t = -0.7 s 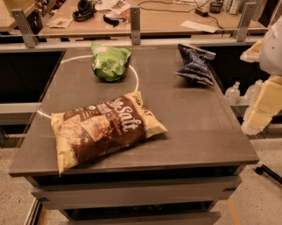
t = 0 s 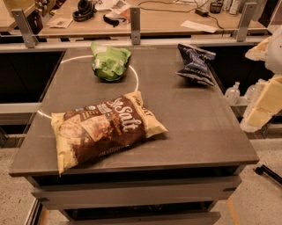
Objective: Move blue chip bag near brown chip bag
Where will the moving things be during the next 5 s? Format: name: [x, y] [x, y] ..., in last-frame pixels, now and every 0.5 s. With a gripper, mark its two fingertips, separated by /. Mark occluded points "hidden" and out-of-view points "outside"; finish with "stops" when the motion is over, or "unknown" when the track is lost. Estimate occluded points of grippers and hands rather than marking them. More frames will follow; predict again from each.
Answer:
robot gripper: [246, 128]/[247, 55] [243, 118]/[261, 52] [240, 108]/[274, 48] [232, 95]/[276, 45] [230, 91]/[275, 45] [225, 90]/[273, 47] [213, 91]/[260, 52] [203, 86]/[249, 55] [194, 86]/[238, 59] [188, 86]/[225, 64] [189, 83]/[208, 70]

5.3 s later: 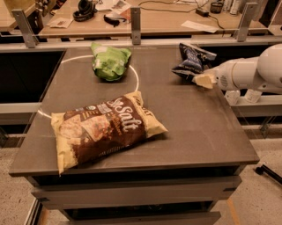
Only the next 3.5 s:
blue chip bag: [193, 63] [191, 63] [187, 63] [174, 57] [170, 55] [169, 60] [168, 73] [161, 91]
robot gripper: [194, 80]/[202, 73] [196, 75]/[200, 70] [197, 69]/[200, 64] [187, 62]/[190, 57] [184, 60]/[187, 54] [184, 64]/[187, 57] [184, 76]/[187, 69] [176, 97]/[179, 88]

